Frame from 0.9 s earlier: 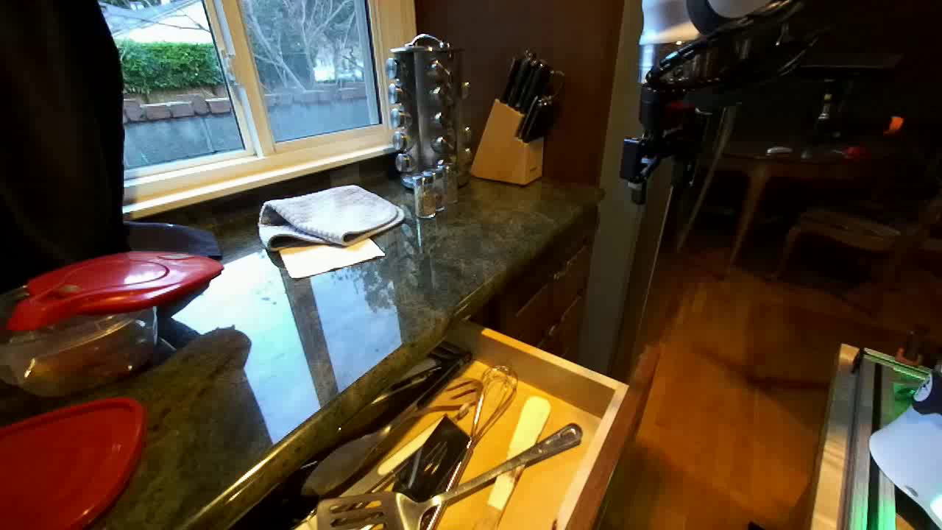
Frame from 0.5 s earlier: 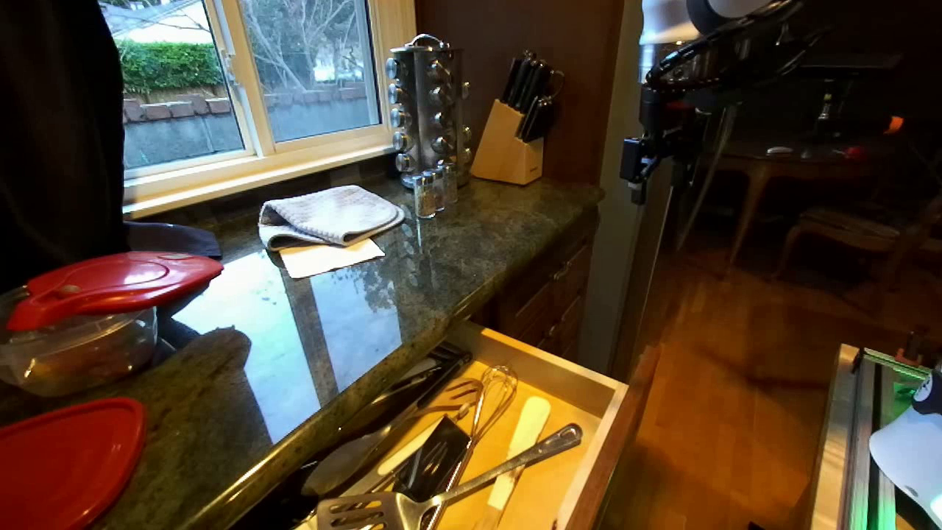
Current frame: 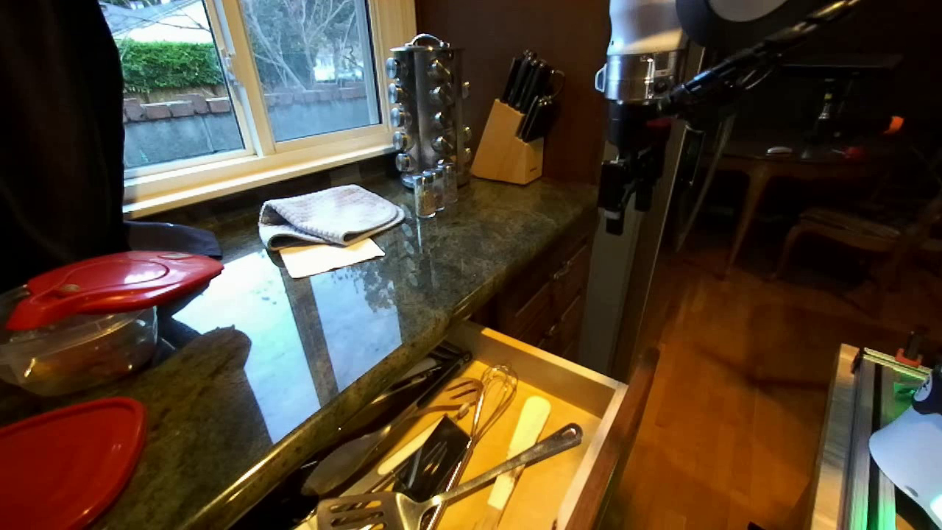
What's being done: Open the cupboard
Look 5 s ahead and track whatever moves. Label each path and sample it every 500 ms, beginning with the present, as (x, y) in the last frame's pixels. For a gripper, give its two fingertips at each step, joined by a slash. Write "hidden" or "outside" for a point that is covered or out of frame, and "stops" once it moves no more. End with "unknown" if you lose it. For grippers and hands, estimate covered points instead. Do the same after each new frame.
wooden utensil drawer: (480, 451) (480, 451) (480, 451) (480, 451) (480, 451) (480, 451) (480, 451) (482, 452) (491, 455) (502, 458) (510, 461)
gripper: (639, 211)/(614, 234) (601, 273)/(588, 303) (599, 304)/(586, 332) (617, 340)/(593, 378) (631, 377)/(605, 423) (625, 379)/(599, 425) (627, 388)/(603, 436) (620, 393)/(598, 444) (627, 405)/(609, 459) (639, 426)/(624, 484) (657, 433)/(646, 493)

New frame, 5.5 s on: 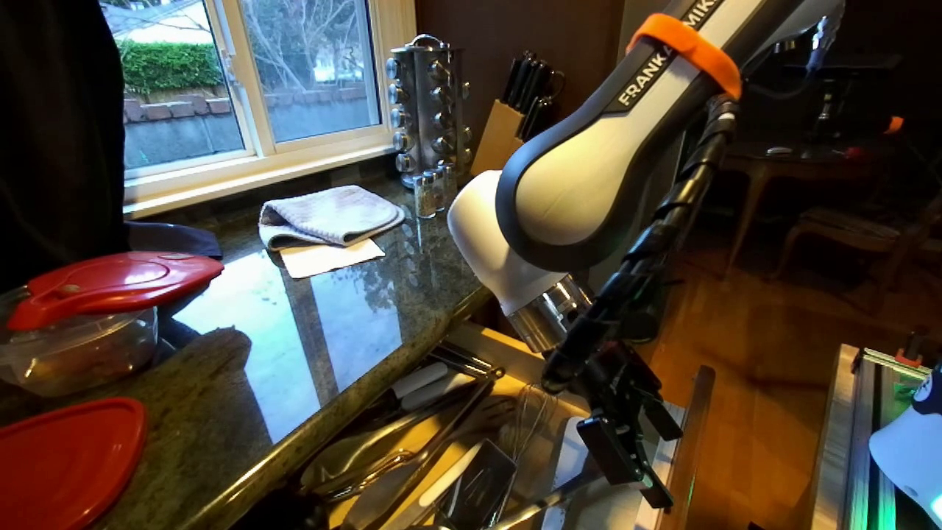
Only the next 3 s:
gripper: (671, 436)/(664, 498) (678, 443)/(672, 506) (685, 446)/(679, 509) (701, 456)/(701, 525) (689, 445)/(687, 512) (651, 355)/(639, 412) (612, 287)/(592, 338)

